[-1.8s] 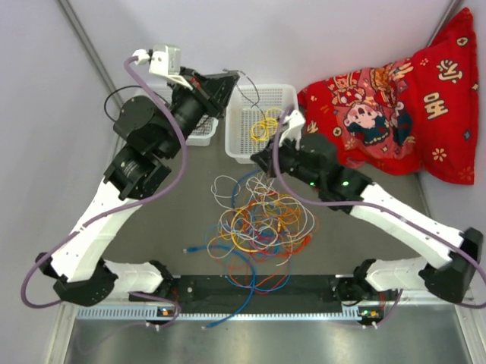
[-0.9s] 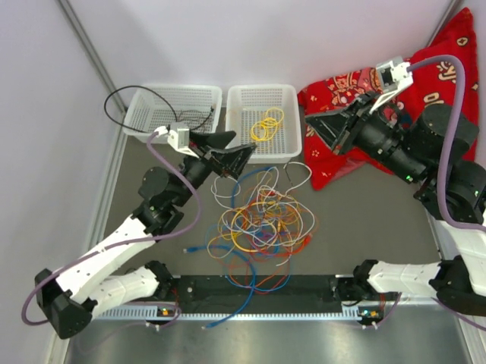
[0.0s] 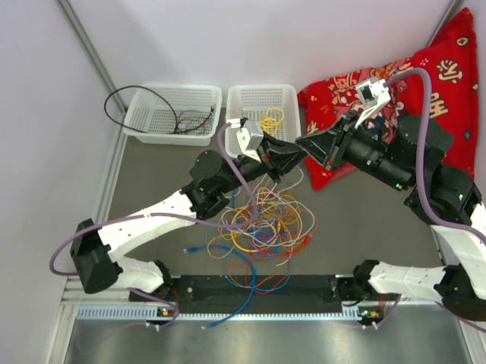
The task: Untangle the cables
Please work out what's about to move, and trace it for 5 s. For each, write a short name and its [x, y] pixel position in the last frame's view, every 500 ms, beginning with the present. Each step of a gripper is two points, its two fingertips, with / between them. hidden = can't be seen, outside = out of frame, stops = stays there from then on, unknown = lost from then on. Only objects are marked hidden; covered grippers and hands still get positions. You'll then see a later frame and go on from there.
thin black wire: [287, 176] [296, 166] [288, 125] [285, 123] [283, 118] [279, 115] [276, 119] [276, 130] [251, 121] [208, 87] [192, 77]
robot's left gripper: [312, 148]/[312, 148] [292, 97]/[292, 97] [287, 92]/[287, 92] [283, 87]/[283, 87] [278, 85]/[278, 85] [264, 81]/[264, 81] [266, 82]/[266, 82] [264, 126]/[264, 126] [215, 99]/[215, 99] [175, 86]/[175, 86] [157, 76]/[157, 76]
robot's right gripper: [296, 140]/[296, 140] [307, 172]/[327, 162] [285, 174]/[304, 163] [262, 195]/[278, 185] [259, 162]/[259, 162] [334, 99]/[334, 99] [282, 138]/[282, 138] [288, 134]/[288, 134] [262, 103]/[262, 103] [213, 64]/[213, 64] [208, 63]/[208, 63]

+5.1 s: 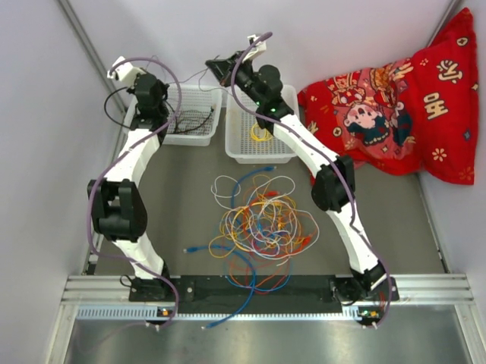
thin black wire: [190, 77] [202, 101] [207, 104] [209, 105] [210, 105] [210, 106] [210, 107] [211, 107] [197, 98] [166, 83] [164, 120]
robot's left gripper: [150, 77]/[150, 77] [155, 105]/[172, 88] [173, 103]/[186, 89] [199, 104]/[204, 100] [199, 107]/[206, 103] [184, 104]/[191, 100] [195, 98]/[202, 97] [219, 100]/[221, 101] [211, 87]/[211, 87] [165, 60]/[165, 60] [160, 103]/[180, 91]
robot's right gripper: [207, 64]/[207, 64] [204, 83]/[204, 83] [205, 92]/[205, 92] [205, 90]/[205, 90] [204, 92]/[204, 92] [209, 91]/[209, 91] [208, 90]/[208, 90] [208, 92]/[208, 92] [206, 91]/[218, 95] [238, 89]/[256, 86] [238, 131]/[256, 131]

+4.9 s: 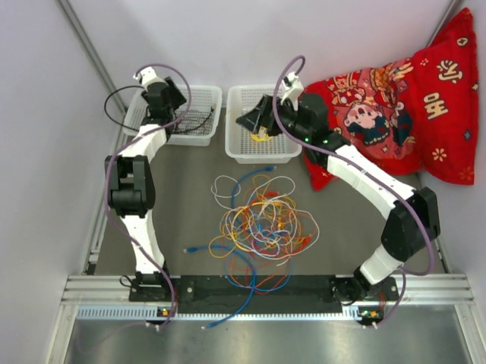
thin yellow wire: [266, 200] [266, 200] [266, 200] [266, 200] [266, 200] [266, 200] [266, 200] [266, 200] [266, 200] [266, 200] [261, 190]
robot's left gripper: [163, 100]/[179, 91] [182, 97]/[206, 86] [227, 158]/[253, 154] [228, 198]/[253, 196] [219, 202]/[243, 198] [208, 188]/[232, 183] [230, 181]/[253, 183] [239, 204]/[261, 207] [247, 202]/[270, 204] [257, 194]/[265, 195] [255, 169]/[255, 169]
robot's right gripper: [238, 122]/[255, 121] [244, 157]/[265, 153] [272, 214]/[294, 209] [274, 225]/[296, 221] [273, 218]/[273, 218] [287, 153]/[287, 153] [314, 168]/[314, 168] [317, 199]/[317, 199] [314, 203]/[314, 203] [314, 204]/[314, 204] [309, 204]/[323, 200]

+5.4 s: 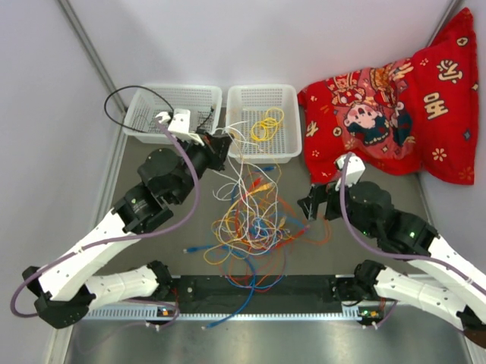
thin yellow wire: [254, 165] [254, 171] [254, 172] [264, 167] [285, 163] [299, 165] [304, 169] [305, 169] [267, 111] [273, 75] [265, 62]
tangle of multicoloured cables: [254, 220] [254, 222] [254, 222] [255, 222] [256, 223] [259, 226] stops
robot's left gripper: [232, 135]/[232, 135] [236, 145]/[236, 145] [235, 146]/[235, 146] [230, 150]/[230, 150] [200, 152]/[229, 151] [226, 155]/[251, 164] [253, 156]/[275, 171] [274, 162]/[274, 162] [251, 105]/[251, 105] [249, 48]/[249, 48] [241, 50]/[241, 50]
robot's right gripper: [299, 200]/[324, 192] [271, 176]/[288, 166] [262, 175]/[275, 169] [273, 166]/[273, 166] [313, 141]/[313, 141] [311, 152]/[311, 152] [320, 157]/[320, 157] [329, 162]/[329, 162] [322, 181]/[346, 166] [308, 192]/[332, 179] [311, 186]/[337, 174]

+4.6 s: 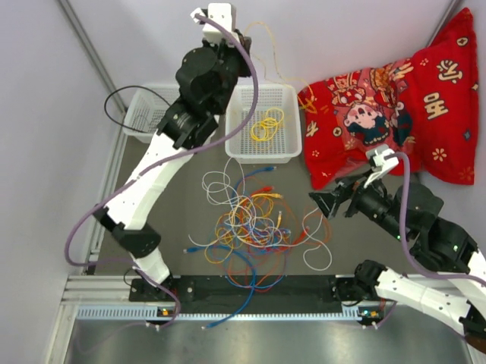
thin yellow wire: [281, 70] [258, 59] [268, 112] [270, 124] stops
tangle of multicoloured cables: [258, 228] [258, 228] [258, 228] [258, 228] [258, 228] [258, 228] [258, 227] [267, 224] stops
robot's left gripper: [247, 38]/[247, 38] [243, 55]/[243, 55] [239, 93]/[263, 90] [225, 106]/[254, 104] [205, 186]/[231, 184] [205, 191]/[230, 187] [201, 190]/[226, 186] [201, 177]/[227, 175] [245, 164]/[264, 172] [269, 168]/[281, 181] [281, 173]/[291, 191]
robot's right gripper: [309, 191]/[333, 179] [309, 184]/[335, 172] [302, 182]/[330, 170] [295, 199]/[320, 187] [269, 225]/[289, 213] [255, 227]/[271, 220] [264, 214]/[264, 214] [303, 167]/[303, 167] [312, 171]/[312, 171] [312, 173]/[312, 173] [311, 175]/[311, 175]

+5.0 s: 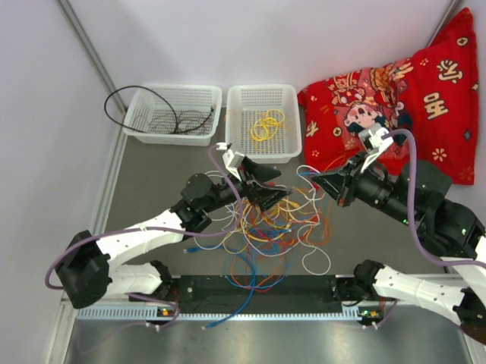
robot's left gripper: [281, 173]/[291, 191] [295, 182]/[301, 194] [296, 178]/[296, 178] [265, 158]/[265, 158] [264, 157]/[264, 157] [264, 158]/[264, 158] [221, 159]/[248, 164] [202, 175]/[229, 175] [239, 157]/[263, 168] [253, 144]/[277, 160] [231, 144]/[257, 160]
robot's right gripper: [311, 175]/[311, 175] [309, 175]/[309, 175] [313, 177]/[313, 177] [310, 186]/[328, 174] [291, 183]/[305, 170] [282, 171]/[282, 171] [281, 139]/[281, 139] [276, 138]/[276, 138] [296, 149]/[296, 149] [299, 154]/[299, 154] [299, 153]/[299, 153]

